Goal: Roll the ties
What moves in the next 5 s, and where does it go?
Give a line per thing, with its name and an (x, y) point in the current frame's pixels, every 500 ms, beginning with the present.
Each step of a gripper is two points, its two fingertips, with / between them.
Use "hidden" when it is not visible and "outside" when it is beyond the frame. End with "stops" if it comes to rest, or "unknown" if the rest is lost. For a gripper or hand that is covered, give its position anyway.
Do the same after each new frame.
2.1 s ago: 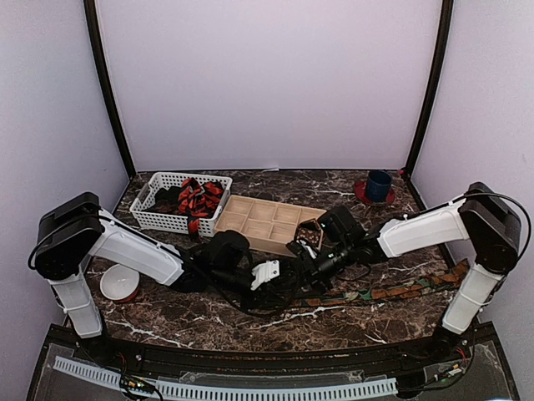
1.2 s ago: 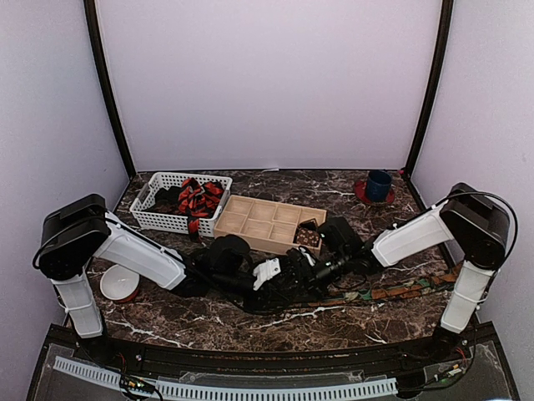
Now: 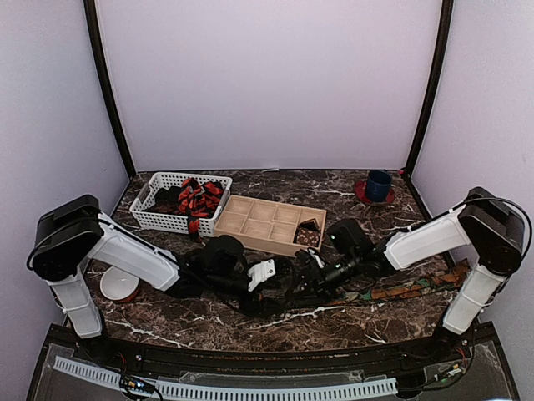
left gripper: (284, 308)/(284, 282) (249, 313)/(248, 285) (255, 315)/(258, 293) (279, 304)/(280, 296) (282, 305)/(283, 292) (282, 307)/(282, 289) (283, 310)/(282, 284) (284, 306)/(286, 288) (272, 311)/(274, 295) (265, 315)/(266, 299) (266, 316)/(267, 298)

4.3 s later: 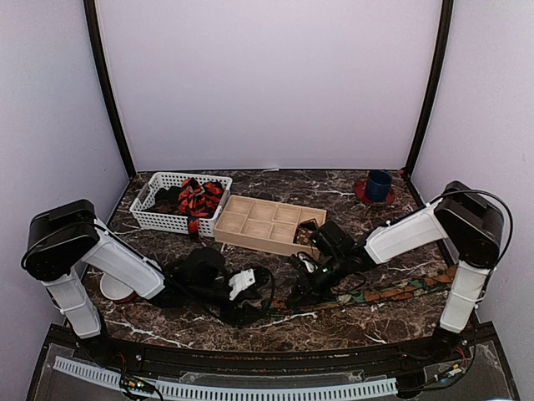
left gripper: (264, 314)/(266, 299) (265, 315)/(267, 298) (266, 317)/(268, 298) (269, 317)/(270, 296) (279, 311)/(280, 295) (288, 308)/(290, 296) (283, 310)/(285, 301) (286, 310)/(287, 299) (282, 312)/(283, 291) (287, 310)/(288, 295) (282, 311)/(283, 301)

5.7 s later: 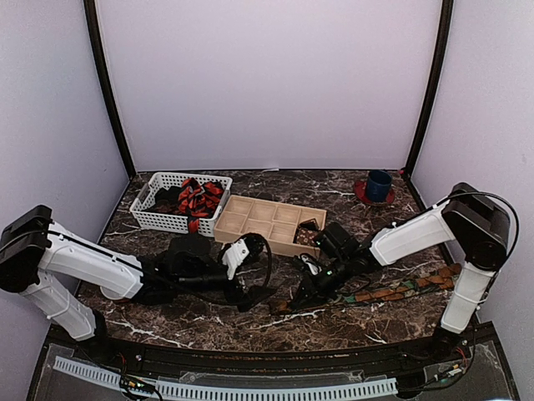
left gripper: (276, 291)/(262, 249) (267, 322)/(267, 292) (271, 321)/(271, 294) (275, 320)/(274, 296) (278, 318)/(279, 298) (293, 308)/(294, 293) (277, 320)/(278, 296) (290, 311)/(291, 292) stops

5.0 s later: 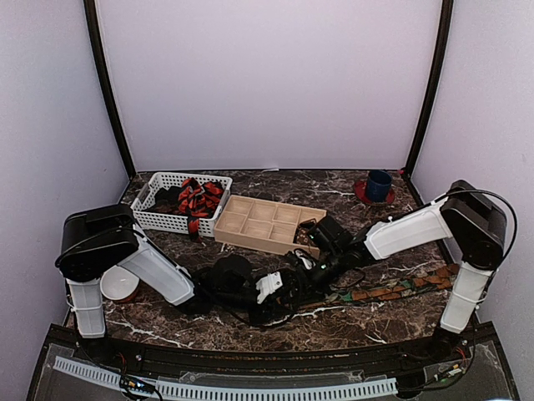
left gripper: (290, 310)/(292, 296) (290, 310)/(292, 296) (290, 310)/(291, 295) (290, 310)/(291, 294) (291, 311)/(291, 291) (288, 314)/(289, 290) (282, 317)/(283, 292) (285, 313)/(286, 299) (283, 319)/(284, 296) (287, 317)/(288, 295) (294, 311)/(295, 298)
right gripper: (287, 297)/(296, 302) (287, 292)/(300, 298) (284, 290)/(298, 298) (284, 292)/(298, 300) (285, 296)/(295, 302) (283, 300)/(291, 305) (283, 303)/(290, 307) (290, 299)/(297, 303) (295, 302)/(300, 305) (298, 299)/(306, 304) (301, 294)/(312, 301)

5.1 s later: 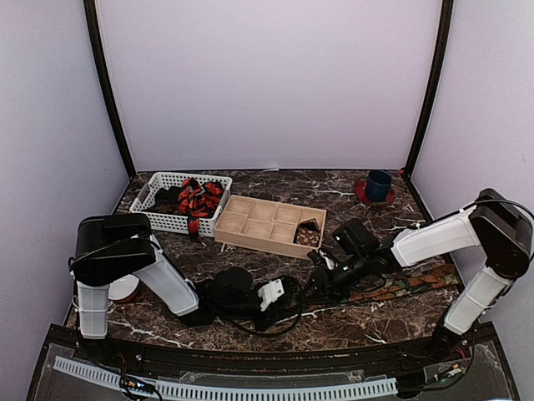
left gripper: (295, 310)/(296, 299) (294, 311)/(295, 299) (293, 317)/(294, 295) (296, 320)/(295, 290) (297, 314)/(297, 292) (294, 310)/(295, 297) (293, 314)/(293, 293) (298, 317)/(297, 287) (298, 311)/(299, 294) (291, 321)/(292, 294) (291, 319)/(293, 297)
right gripper: (301, 292)/(313, 301) (296, 293)/(306, 301) (299, 301)/(305, 304) (305, 302)/(310, 304) (299, 291)/(309, 298) (294, 284)/(307, 294) (297, 293)/(307, 299) (305, 301)/(310, 303) (301, 294)/(311, 299) (298, 301)/(305, 305) (297, 296)/(306, 302)

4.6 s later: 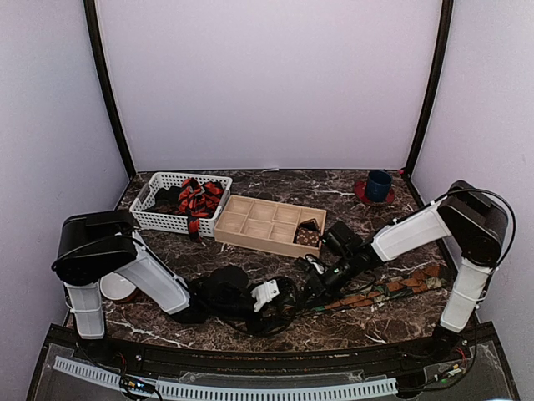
left gripper: (290, 322)/(291, 294) (292, 319)/(293, 297) (294, 315)/(295, 301) (295, 316)/(296, 300) (295, 320)/(296, 296) (295, 321)/(296, 294) (297, 313)/(297, 297) (290, 314)/(290, 299) (290, 314)/(291, 299) (293, 314)/(294, 298) (296, 313)/(297, 297)
right gripper: (298, 303)/(304, 306) (297, 295)/(306, 301) (296, 288)/(308, 298) (294, 296)/(305, 301) (300, 302)/(307, 305) (303, 304)/(309, 306) (299, 299)/(307, 302) (287, 286)/(299, 295) (288, 299)/(297, 303) (292, 299)/(301, 303) (296, 298)/(304, 303)

